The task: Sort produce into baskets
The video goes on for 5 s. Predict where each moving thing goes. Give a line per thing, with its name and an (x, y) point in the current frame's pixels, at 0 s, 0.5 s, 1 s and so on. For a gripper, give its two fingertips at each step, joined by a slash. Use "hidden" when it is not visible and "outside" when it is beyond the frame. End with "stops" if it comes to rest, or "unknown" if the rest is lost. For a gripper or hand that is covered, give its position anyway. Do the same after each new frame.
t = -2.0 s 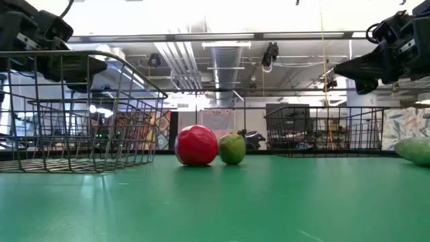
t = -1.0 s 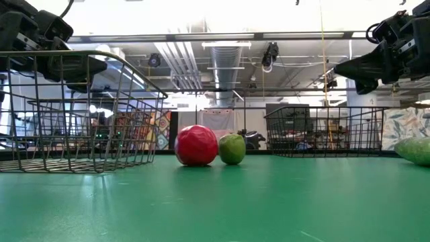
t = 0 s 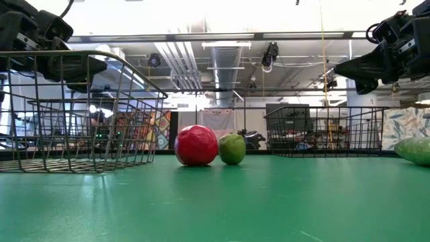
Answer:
robot's left gripper: (105, 67)/(105, 67) (105, 67)/(105, 67) (107, 54)/(107, 54) (127, 5)/(127, 5) outside (222, 21)/(223, 18) (208, 71)/(214, 59) (213, 103)/(220, 94) (199, 130)/(200, 129) (195, 151)/(195, 155) (199, 148)/(200, 151)

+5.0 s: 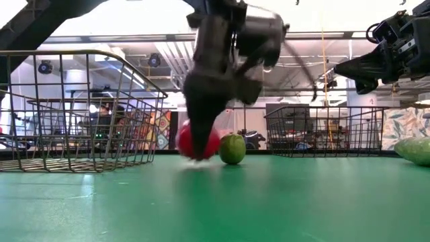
red apple: (198, 141) (181, 40) (92, 68) (70, 121) (65, 143) stops
robot's left gripper: (199, 148)/(200, 151) (177, 53)/(186, 47) (87, 87)/(106, 82) (44, 151)/(74, 149) (74, 106)/(103, 100) (48, 20)/outside outside outside outside outside outside

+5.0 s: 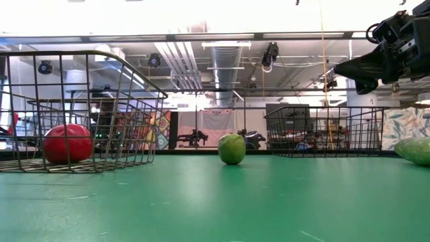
red apple: hidden hidden (64, 56) (40, 94) (20, 119) (9, 133) (11, 142) stops
robot's left gripper: outside outside (60, 45)/(82, 42) (32, 115)/(57, 120) (7, 133)/(36, 140) outside/(21, 155) (3, 128)/(41, 140) (68, 69)/(98, 68) (134, 31)/(155, 13) (187, 84)/(212, 80) (222, 105)/(244, 102)
robot's right gripper: (339, 70)/(339, 71) (339, 70)/(339, 71) (339, 70)/(339, 71) (339, 70)/(339, 71) (339, 70)/(339, 71) (339, 70)/(339, 71) (339, 70)/(339, 70) (339, 70)/(339, 70) (339, 70)/(339, 70) (338, 50)/(337, 51) (340, 45)/(339, 46)

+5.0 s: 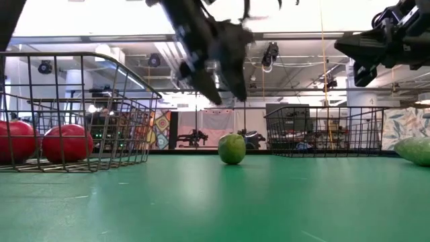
green lime: (232, 149) (232, 149) (232, 149) (232, 148) (223, 130) (186, 66) (146, 95) (114, 122) (111, 140) (113, 149) (114, 149)
robot's left gripper: (222, 105)/(244, 102) (227, 135)/(251, 137) (226, 147)/(251, 150) (228, 149)/(244, 152) (226, 139)/(238, 141) (175, 50)/(185, 51) (116, 85)/(126, 87) (114, 118)/(119, 120) (109, 144)/(111, 146) (112, 139)/(117, 142) (127, 82)/(131, 72)
robot's right gripper: (340, 45)/(339, 46) (343, 41)/(342, 42) (342, 49)/(341, 51) (334, 54)/(333, 55) (334, 49)/(333, 50) (334, 51)/(333, 52) (334, 51)/(333, 52) (330, 64)/(330, 65) (326, 64)/(325, 65) stops

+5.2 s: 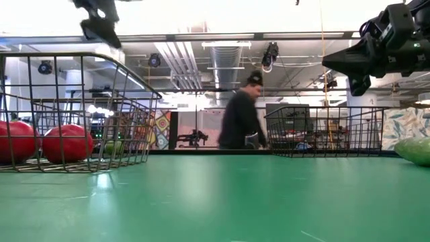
green lime: hidden hidden hidden hidden hidden hidden hidden hidden hidden (105, 85) (98, 136)
robot's left gripper: (121, 48)/(120, 25) outside outside outside outside outside outside outside (104, 13)/(109, 6) (105, 99)/(114, 101) (97, 140)/(105, 143)
robot's right gripper: (326, 63)/(325, 63) (324, 61)/(324, 62) (323, 64)/(322, 65) (322, 64)/(322, 65) (323, 67)/(323, 68) (323, 72)/(323, 73) (323, 72)/(323, 73) (323, 71)/(323, 72) (323, 71)/(322, 72) (324, 79)/(324, 80) (324, 78)/(324, 79)

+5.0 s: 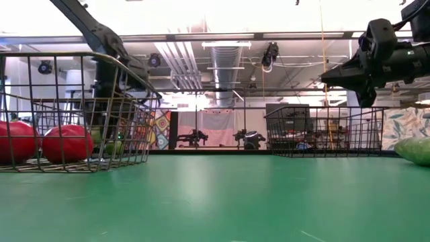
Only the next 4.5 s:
green lime: (98, 136) (97, 147) stops
green cucumber: (419, 151) (419, 151) (419, 151) (419, 151) (419, 151) (419, 151) (421, 151) (388, 133) (345, 109) (310, 91)
robot's left gripper: (97, 140)/(105, 143) (93, 147)/(101, 152) (107, 112)/(121, 112) (143, 27)/(149, 9) outside outside (150, 4)/outside outside outside outside
robot's right gripper: (324, 78)/(324, 79) (324, 78)/(324, 79) (315, 54)/(315, 55) (314, 68)/(314, 68) (358, 87)/(355, 88) (416, 117)/(383, 118) outside/(407, 143) outside/(408, 157) (320, 86)/(311, 82) (299, 98)/(302, 97)

